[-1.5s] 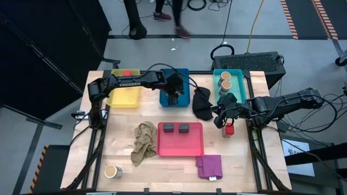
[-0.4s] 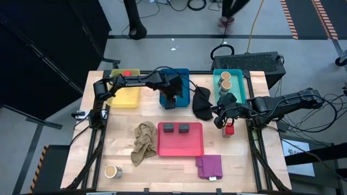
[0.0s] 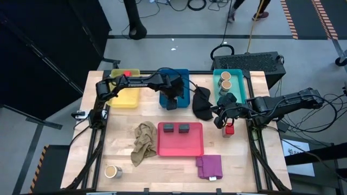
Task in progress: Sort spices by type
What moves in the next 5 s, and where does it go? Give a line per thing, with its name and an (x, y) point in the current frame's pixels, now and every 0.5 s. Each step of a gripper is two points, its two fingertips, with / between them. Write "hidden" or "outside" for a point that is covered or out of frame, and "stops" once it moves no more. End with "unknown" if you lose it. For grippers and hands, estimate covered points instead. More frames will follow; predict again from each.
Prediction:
robot's left gripper: (175, 96)/(176, 103) (175, 90)/(175, 97) (171, 100)/(170, 101) (173, 101)/(173, 101) (176, 97)/(176, 97) (176, 92)/(176, 92) (178, 95)/(178, 95) (177, 91)/(177, 91) (175, 104)/(175, 104) (156, 126)/(156, 127) (151, 132)/(151, 132)
robot's right gripper: (210, 109)/(210, 109) (210, 109)/(210, 109) (210, 108)/(210, 108) (210, 108)/(210, 108) (210, 108)/(210, 108) (210, 108)/(210, 108) (210, 108)/(210, 108) (210, 108)/(210, 108) (211, 106)/(211, 106) (207, 106)/(207, 106) (211, 124)/(211, 124)

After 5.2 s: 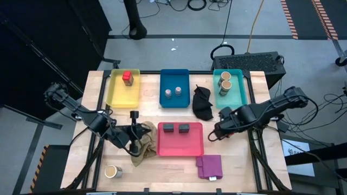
red-lidded spice tin: (228, 130) (228, 130) (228, 130) (228, 130) hidden (214, 129) (176, 129) (172, 129) (169, 129) (167, 132) (165, 136)
robot's left gripper: (151, 130)/(151, 130) (152, 128)/(152, 128) (152, 127)/(152, 127) (152, 127)/(152, 127) (152, 127)/(152, 127) (153, 130)/(153, 130) (162, 128)/(162, 134) (168, 122)/(169, 133) (169, 125)/(169, 133) (167, 127)/(168, 136) (164, 137)/(163, 147)
robot's right gripper: (227, 129)/(227, 129) (240, 130)/(242, 129) (227, 132)/(239, 130) (223, 131)/(236, 127) (226, 131)/(233, 128) (217, 130)/(223, 126) (183, 132)/(184, 124) (175, 130)/(175, 122) (174, 131)/(174, 123) (179, 134)/(180, 117) (177, 145)/(178, 127)

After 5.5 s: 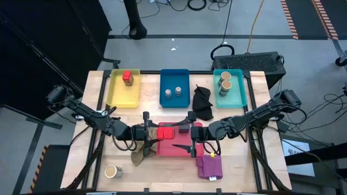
red-lidded spice tin: (165, 133) (167, 130) (170, 128) (171, 125) (171, 125) (168, 111) (151, 96) (131, 84) (124, 88) (122, 90) (124, 92)
robot's left gripper: (167, 128)/(167, 138) (168, 127)/(168, 136) (166, 120)/(167, 136) (168, 115)/(169, 131) (173, 118)/(173, 130) (171, 111)/(173, 121) (147, 82)/(154, 87) (129, 81)/(137, 84) (119, 87)/(127, 88) stops
robot's right gripper: (172, 143)/(172, 125) (170, 134)/(170, 124) (173, 132)/(174, 124) (176, 129)/(177, 122) (177, 129)/(177, 122) (176, 127)/(179, 114) (183, 117)/(188, 105) stops

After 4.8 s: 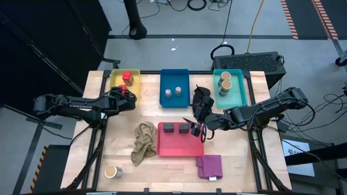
robot's left gripper: (120, 90)/(127, 90) (119, 90)/(127, 90) (121, 89)/(130, 91) (118, 88)/(124, 90) (121, 88)/(122, 88) (122, 90)/(122, 90) (123, 91)/(123, 91) (125, 91)/(125, 91) (126, 91)/(126, 91) (132, 95)/(132, 95) (127, 96)/(127, 96)

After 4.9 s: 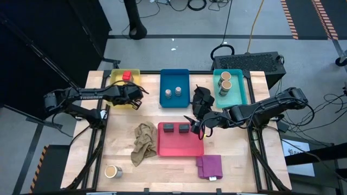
robot's left gripper: (130, 96)/(130, 96) (124, 96)/(124, 96) (119, 89)/(119, 89) (122, 91)/(122, 91) (124, 91)/(124, 91) (129, 94)/(129, 94) (137, 114)/(137, 114) (124, 157)/(124, 157) (111, 165)/(112, 167) (109, 165)/(110, 176) (111, 165)/(113, 179)

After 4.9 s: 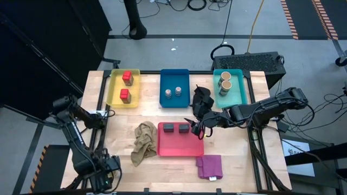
tan-lidded spice jar: (113, 172) hidden hidden hidden hidden hidden (168, 144) (170, 146) (173, 144) (183, 131) (204, 111)
robot's left gripper: (109, 165)/(111, 179) (112, 166)/(114, 179) (112, 168)/(113, 180) (133, 158)/(133, 170) (156, 135)/(156, 146) (161, 135)/(160, 147) (166, 138)/(166, 150) (171, 140)/(170, 153) (172, 139)/(171, 154) (169, 128)/(169, 142) (155, 116)/(156, 131)
robot's right gripper: (184, 117)/(189, 106) (184, 115)/(190, 103) (184, 115)/(190, 103) (181, 127)/(184, 114) (176, 144)/(178, 130) (177, 157)/(179, 142) (172, 151)/(175, 138) (171, 150)/(172, 137) (170, 148)/(171, 137) (182, 131)/(184, 120) (198, 105)/(204, 96)

